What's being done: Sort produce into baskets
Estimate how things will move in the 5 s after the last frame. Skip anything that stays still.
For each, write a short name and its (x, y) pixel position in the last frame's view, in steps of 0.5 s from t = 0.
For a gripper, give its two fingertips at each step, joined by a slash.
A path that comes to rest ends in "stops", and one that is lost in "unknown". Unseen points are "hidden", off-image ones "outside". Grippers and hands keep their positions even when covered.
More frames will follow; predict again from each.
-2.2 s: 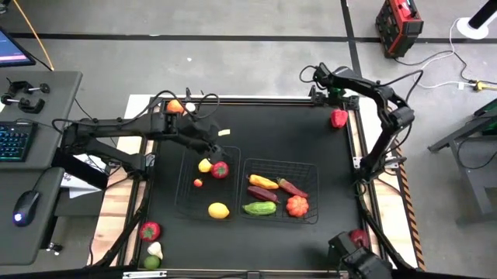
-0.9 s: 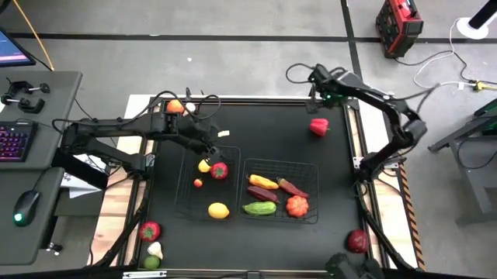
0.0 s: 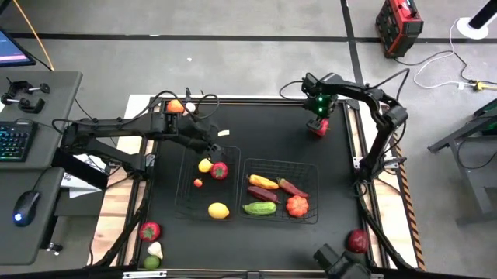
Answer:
red bell pepper: (319, 126) (320, 127) (318, 125) (307, 136) (292, 164) (285, 181) (283, 193) stops
left gripper: (212, 164)/(231, 158) (214, 161)/(232, 156) (216, 154)/(235, 148) (221, 140)/(239, 130) (214, 145)/(232, 131) (197, 157)/(220, 139) (192, 164)/(220, 140) (201, 165)/(226, 140) stops
right gripper: (311, 128)/(328, 121) (311, 129)/(327, 122) (312, 128)/(324, 119) (311, 142)/(313, 128) (298, 173)/(299, 156) (290, 192)/(289, 172) (288, 204)/(282, 181) (316, 216)/(304, 196) (333, 232)/(334, 216) (341, 245)/(359, 233) (342, 245)/(361, 234)

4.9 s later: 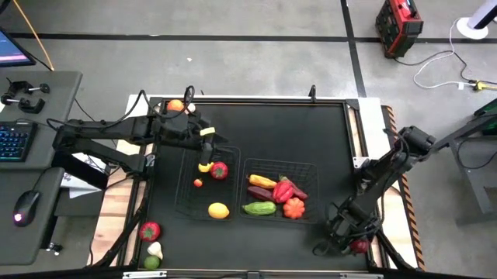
dark red apple: (358, 243) (351, 234) hidden hidden (345, 230) hidden hidden hidden (230, 181) (216, 182) (212, 186)
left gripper: (204, 166)/(228, 140) (204, 166)/(228, 140) (203, 167)/(230, 143) (203, 167)/(230, 143) (203, 167)/(230, 143) (202, 167)/(229, 143) (196, 165)/(226, 143) (183, 168)/(217, 152) (182, 170)/(206, 159) (187, 159)/(195, 144) (176, 175)/(189, 161)
right gripper: (343, 246)/(361, 234) (337, 239)/(357, 230) (332, 239)/(354, 228) (330, 237)/(352, 227) (331, 235)/(352, 225) (323, 229)/(340, 218) (323, 227)/(333, 213) (294, 212)/(295, 191) (234, 194)/(235, 171) (224, 191)/(225, 165) (236, 181)/(233, 156)

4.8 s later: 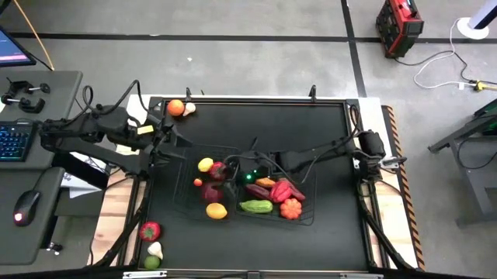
dark red apple: (213, 192) (211, 177) stops
white garlic bulb: (155, 250) (155, 250) hidden hidden hidden hidden hidden hidden (213, 198) (240, 196) (251, 195)
left gripper: (185, 160)/(193, 145) (162, 198)/(185, 186) (153, 232)/(173, 226) (147, 252)/(165, 249) (147, 252)/(165, 248) (148, 253)/(164, 248) (150, 253)/(163, 247) (162, 250)/(175, 243) (207, 206)/(217, 193) (232, 192)/(245, 182) (230, 167)/(246, 162)
right gripper: (225, 195)/(225, 168) (252, 160)/(245, 139) (278, 164)/(273, 136) (295, 168)/(291, 135) (297, 170)/(292, 136) (297, 170)/(292, 136) (297, 170)/(292, 136) (297, 170)/(292, 136) (301, 170)/(292, 138) (297, 165)/(285, 142) (292, 153)/(280, 133)

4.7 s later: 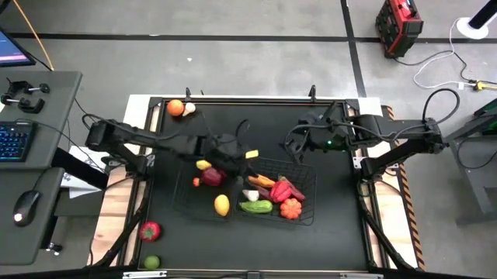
white garlic bulb: (189, 109) (189, 109) (189, 109) (189, 109) (189, 109) (191, 106) (194, 101) (216, 118) (250, 150) (263, 177) (264, 182)
left gripper: (241, 186)/(256, 177) (223, 155)/(239, 152) (204, 123)/(221, 127) (188, 99)/(207, 107) (186, 104)/(207, 112) (187, 104)/(206, 111) (190, 101)/(206, 106) (210, 121)/(225, 120) (243, 156)/(256, 148) (251, 182)/(267, 168) (214, 212)/(232, 202)
right gripper: (296, 164)/(283, 143) (290, 146)/(279, 127) (284, 129)/(275, 110) (279, 115)/(272, 97) (279, 115)/(271, 96) (277, 115)/(270, 97) (275, 116)/(267, 99) (276, 111)/(275, 95) (280, 102)/(290, 87) (280, 106)/(293, 90) (279, 117)/(291, 101)

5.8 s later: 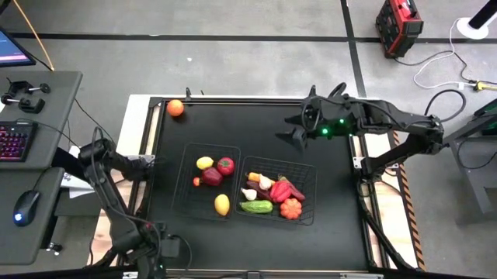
green lime: hidden (151, 263) (151, 263) (151, 263) hidden hidden hidden hidden (171, 240) (172, 236) (174, 230)
left gripper: (141, 262)/(159, 262) (143, 261)/(162, 260) (144, 257)/(163, 259) (142, 259)/(163, 260) (142, 260)/(162, 261) (142, 261)/(161, 261) (142, 261)/(160, 261) (146, 259)/(162, 257) (158, 248)/(173, 238) (162, 242)/(177, 228) (164, 237)/(180, 221)
right gripper: (276, 135)/(285, 119) (276, 139)/(287, 124) (277, 145)/(287, 128) (280, 149)/(288, 130) (280, 149)/(288, 130) (280, 149)/(288, 130) (280, 149)/(288, 130) (280, 149)/(288, 130) (280, 150)/(288, 131) (277, 153)/(289, 130) (272, 155)/(290, 129)

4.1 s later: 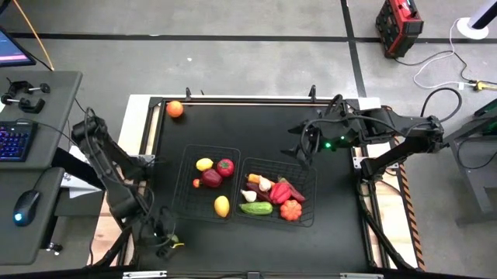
green lime: (171, 240) (172, 235) (174, 229) (174, 230) (173, 230) (170, 231) (166, 232) hidden hidden hidden (190, 195)
left gripper: (161, 246)/(175, 234) (163, 241)/(178, 227) (165, 236)/(180, 220) (165, 236)/(181, 219) (164, 235)/(180, 219) (159, 233)/(174, 218) (153, 231)/(171, 224) (153, 232)/(173, 229) (155, 234)/(174, 232) (163, 230)/(178, 225) (183, 203)/(190, 186)
right gripper: (280, 150)/(288, 131) (276, 153)/(289, 130) (271, 156)/(290, 129) stops

